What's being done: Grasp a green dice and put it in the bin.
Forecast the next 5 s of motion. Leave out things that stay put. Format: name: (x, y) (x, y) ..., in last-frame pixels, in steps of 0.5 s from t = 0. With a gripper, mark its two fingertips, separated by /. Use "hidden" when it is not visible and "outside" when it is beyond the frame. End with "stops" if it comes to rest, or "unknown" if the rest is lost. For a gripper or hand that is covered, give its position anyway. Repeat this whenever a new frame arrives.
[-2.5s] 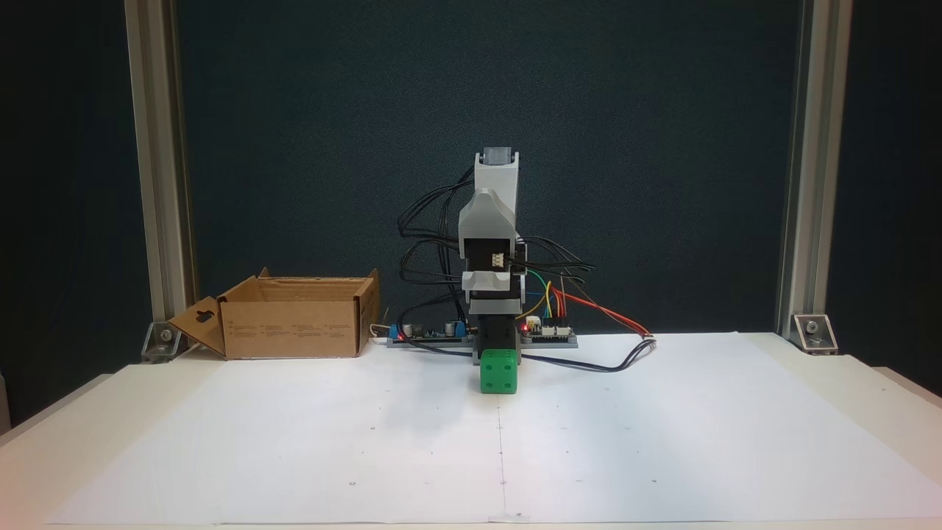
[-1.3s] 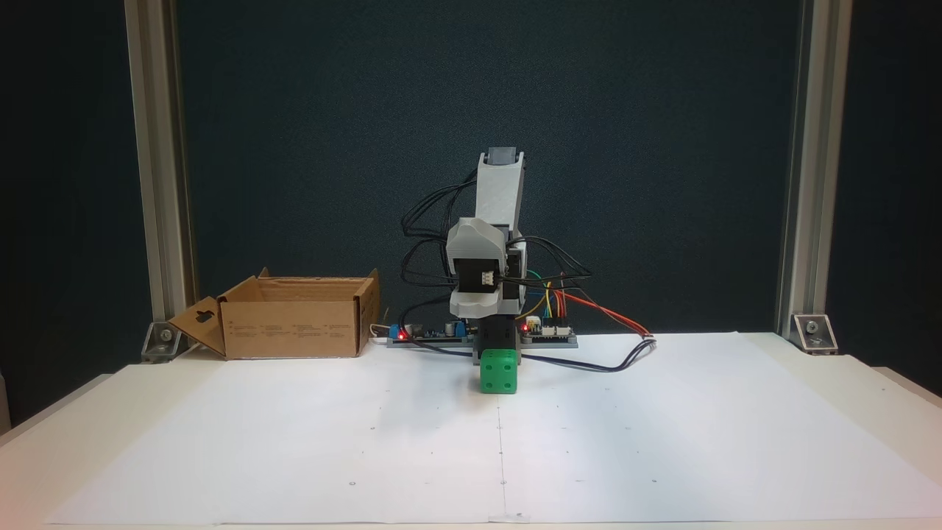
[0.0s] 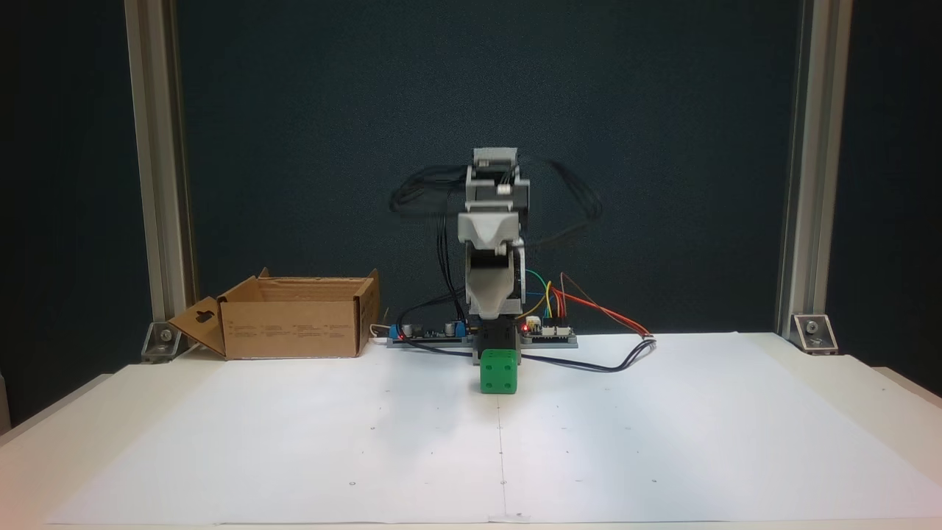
robot gripper: (487, 240)/(489, 317) (487, 252)/(490, 291) (486, 259)/(491, 278) (487, 274)/(492, 285) (486, 311)/(492, 309) (486, 332)/(492, 322) (486, 339)/(492, 328) (486, 355)/(492, 343) (487, 376)/(493, 364) (486, 384)/(493, 372) (487, 392)/(493, 378)

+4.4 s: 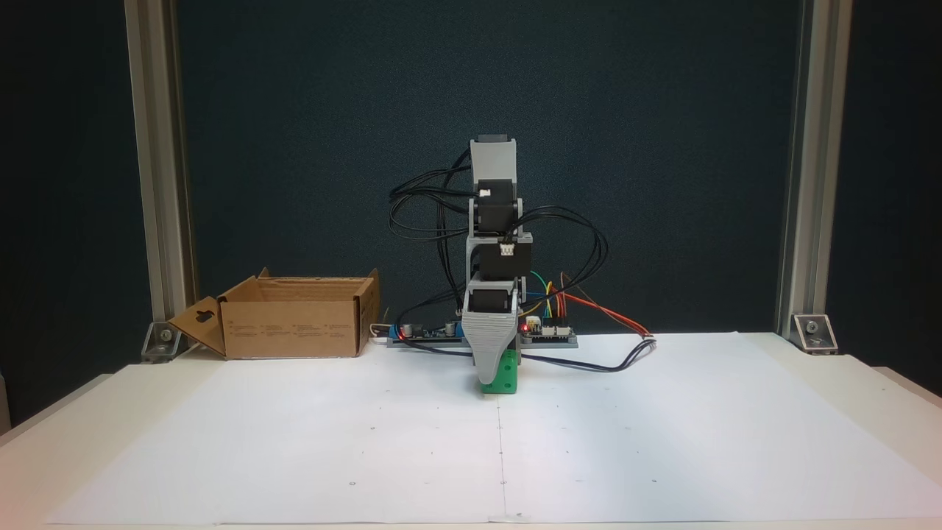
green dice: (499, 371) (499, 371) (499, 371) (500, 370) (500, 283) (454, 244) (384, 256) (320, 273) (297, 290) hidden hidden
robot gripper: (486, 383)/(493, 371) (487, 390)/(493, 377) (488, 394)/(494, 380) (490, 392)/(495, 381) (490, 301)/(495, 296) (433, 260)/(453, 257) (358, 268)/(393, 268) (298, 278)/(339, 284) (273, 276)/(317, 289) (264, 199)/(313, 242) (285, 180)/(332, 240)

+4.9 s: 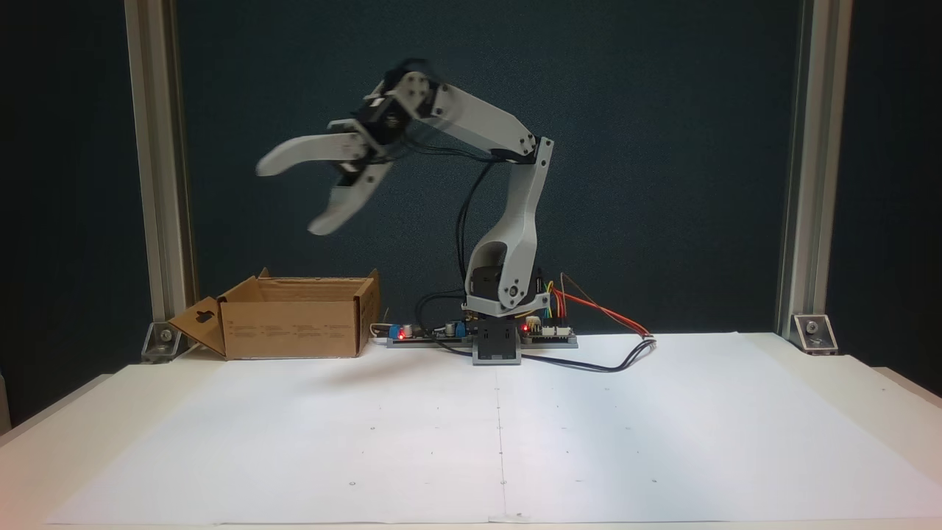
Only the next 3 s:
robot gripper: (259, 172)/(312, 231) (387, 210)/(411, 277) (488, 247)/(490, 322) (485, 266)/(487, 349) (486, 227)/(488, 316) (487, 212)/(489, 302) (487, 212)/(489, 302)

